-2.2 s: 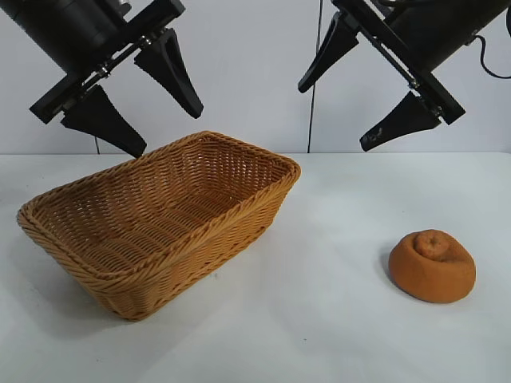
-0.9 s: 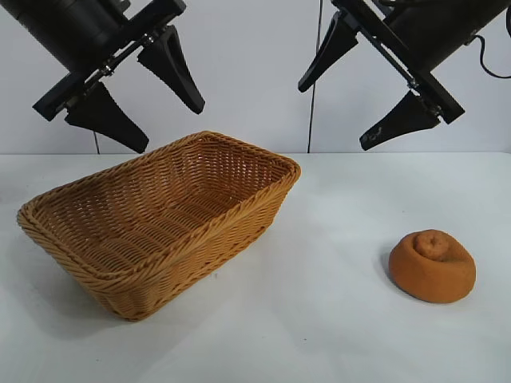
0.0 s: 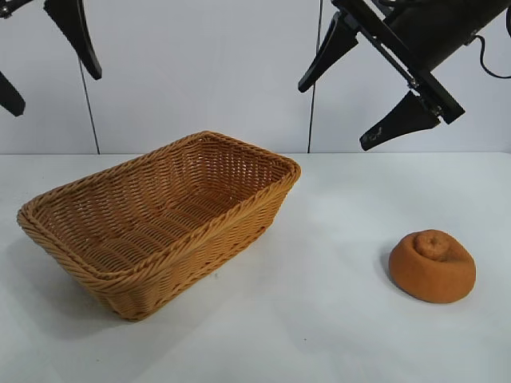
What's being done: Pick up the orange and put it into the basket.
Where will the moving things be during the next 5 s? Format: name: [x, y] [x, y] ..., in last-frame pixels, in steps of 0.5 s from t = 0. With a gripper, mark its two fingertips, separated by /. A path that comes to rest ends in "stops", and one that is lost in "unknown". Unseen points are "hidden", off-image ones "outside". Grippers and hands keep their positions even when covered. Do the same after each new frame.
brown wicker basket: [157, 222] [157, 222] [157, 222] [157, 222] [157, 222] [162, 207] [174, 166] [186, 169] [189, 197] [216, 228] [227, 243]
left gripper: [20, 113]/[98, 77] [20, 169]/[95, 130] [20, 225]/[92, 182] [21, 282]/[90, 235] [46, 287]/[93, 254] [64, 268]/[93, 246] [68, 208]/[84, 193] [70, 194]/[86, 187] [70, 206]/[86, 202] [95, 232]/[112, 229] [84, 247]/[142, 235]

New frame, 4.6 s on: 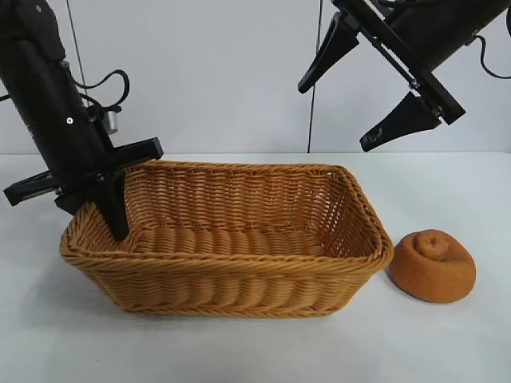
left gripper: [104, 242]/[121, 238] [77, 246]/[149, 231] [52, 185]/[125, 162] [0, 188]/[22, 178] outside outside outside outside outside outside outside
right gripper: [301, 90]/[363, 147] [301, 92]/[364, 149] [301, 92]/[364, 149] [302, 94]/[365, 150] [306, 99]/[370, 153] [306, 99]/[370, 153] [316, 111]/[382, 161] [346, 150]/[419, 184] [377, 188]/[456, 207] [392, 227]/[472, 236] [417, 253]/[455, 244]

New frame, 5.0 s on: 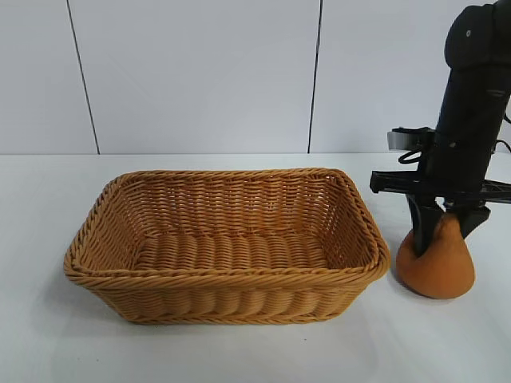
soft plush orange: [435, 259] [440, 188] [399, 132] [295, 160] [209, 205] [216, 241] [220, 247] stops
right gripper: [420, 255]/[454, 243] [431, 180]/[461, 165] [390, 124]/[422, 108] [288, 151]/[316, 137] [203, 194]/[227, 184] [197, 228]/[241, 222] [205, 184]/[272, 180] [264, 117]/[334, 116] [363, 87]/[430, 90] [432, 101]/[494, 105] [454, 125]/[509, 129]

